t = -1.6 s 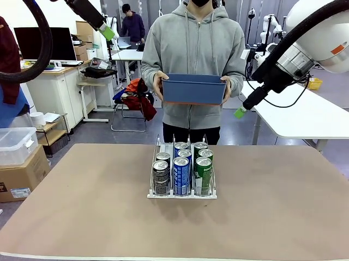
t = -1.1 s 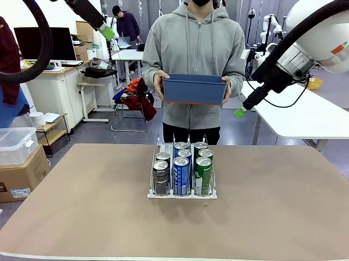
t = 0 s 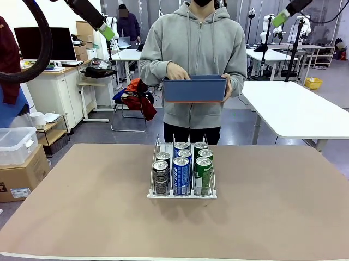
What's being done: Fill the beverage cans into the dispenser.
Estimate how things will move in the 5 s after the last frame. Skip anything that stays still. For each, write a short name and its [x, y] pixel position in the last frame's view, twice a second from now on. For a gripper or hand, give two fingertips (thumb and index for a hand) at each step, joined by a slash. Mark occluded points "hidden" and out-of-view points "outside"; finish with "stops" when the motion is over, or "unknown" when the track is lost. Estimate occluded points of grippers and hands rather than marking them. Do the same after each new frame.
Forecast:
black Pepsi can with lime-green rim: hidden hidden [184, 61] [163, 46] [130, 65] [127, 63] [128, 63] [130, 63] [132, 63] stops
blue plastic bin: [194, 89] [193, 89] [195, 89] [194, 87] [187, 86] [184, 88] [185, 90] [187, 91] [189, 93] stops
hand on the left: [184, 80]/[190, 81] [186, 75]/[192, 79] [181, 58]/[188, 63] [164, 44]/[166, 49] [141, 63]/[126, 72] [139, 62]/[125, 72] [140, 61]/[128, 73] [142, 61]/[130, 73] [144, 61]/[133, 74] stops
hand on the right: [222, 76]/[226, 96] [222, 77]/[225, 97] [223, 78]/[226, 97] [223, 77]/[226, 96] [215, 76]/[219, 95] [213, 77]/[217, 96] [215, 80]/[219, 99] [217, 81]/[221, 100] [218, 83]/[222, 101] stops
robot's left gripper: [111, 38]/[100, 29] [111, 38]/[100, 29] [111, 38]/[100, 29] [111, 38]/[100, 29] [111, 38]/[100, 29] [111, 38]/[100, 29] [111, 38]/[100, 29] [111, 38]/[100, 29] [113, 38]/[101, 29] [125, 43]/[111, 33] [130, 48]/[116, 37]
robot's right gripper: [275, 25]/[273, 24] [274, 8]/[270, 8] stops

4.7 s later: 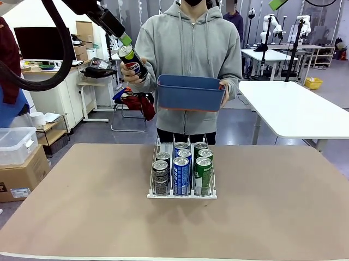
black Pepsi can with lime-green rim: [133, 63] [134, 62] [134, 61] [134, 60] [133, 59] [132, 58] stops
hand on the left: [146, 60]/[134, 72] [146, 59]/[134, 72] [146, 58]/[135, 71] [146, 57]/[135, 70] [144, 56]/[134, 69] [143, 54]/[133, 68] [142, 53]/[133, 66] [141, 51]/[133, 65] [142, 51]/[134, 65] [143, 50]/[130, 65] [147, 48]/[122, 70]
robot's left gripper: [128, 44]/[114, 34] [130, 48]/[116, 37] [132, 49]/[117, 39] [138, 55]/[123, 45] [140, 58]/[125, 48] [140, 60]/[125, 50] [136, 59]/[128, 52] [130, 54]/[130, 53] [134, 56]/[127, 50] stops

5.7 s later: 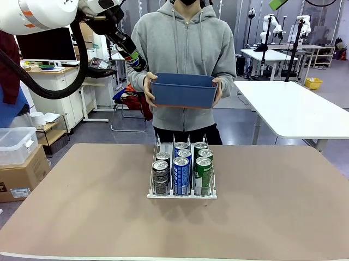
black Pepsi can with lime-green rim: [132, 56] [132, 56] [131, 57] [122, 75] [114, 92] [116, 107] [118, 111] [126, 139] [136, 165] [147, 180] [149, 183]
blue plastic bin: [184, 90] [188, 88] [190, 88] [191, 89] stops
hand on the left: [156, 77]/[154, 98] [157, 69]/[157, 94] [161, 73]/[160, 95] [162, 75]/[161, 96] [162, 76]/[161, 97] stops
hand on the right: [213, 80]/[217, 99] [218, 77]/[221, 96] [222, 79]/[223, 97] stops
robot's left gripper: [136, 57]/[127, 50] [136, 57]/[127, 50] [135, 58]/[126, 51] [127, 81]/[117, 74] [117, 92]/[108, 84] [121, 109]/[112, 102] [122, 110]/[113, 103] [129, 136]/[118, 128] [142, 170]/[131, 160] [152, 182]/[143, 172] [154, 184]/[145, 175]

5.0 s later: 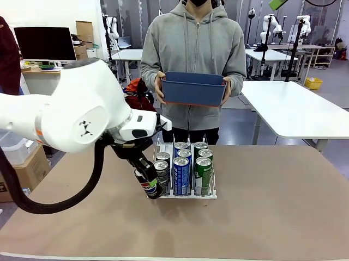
black Pepsi can with lime-green rim: [149, 183] [155, 179] [158, 174] [158, 170] [157, 171] [157, 174] [158, 176] [159, 177] stops
black Pepsi can with white lettering: [161, 178] [161, 177] [161, 172] [161, 168] stops
black soda can: [163, 168] [163, 168] [163, 164] [164, 161] stops
robot's left gripper: [154, 184]/[145, 175] [161, 180]/[151, 172] [163, 175]/[153, 168] [164, 171]/[154, 165] [162, 170]/[151, 164] [163, 175]/[152, 169] [163, 178]/[152, 172] [165, 178]/[152, 171] [164, 172]/[147, 163] [162, 166]/[143, 157] [161, 164]/[142, 155]

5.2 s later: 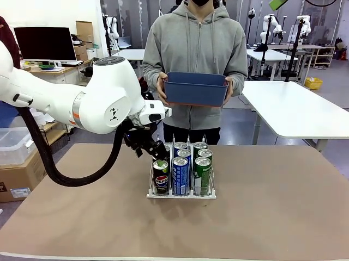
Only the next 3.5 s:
robot's left gripper: [161, 165]/[142, 156] [161, 165]/[142, 156] [147, 144]/[128, 135] [121, 92]/[106, 88] [114, 53]/[103, 51] [119, 32]/[105, 28] stops

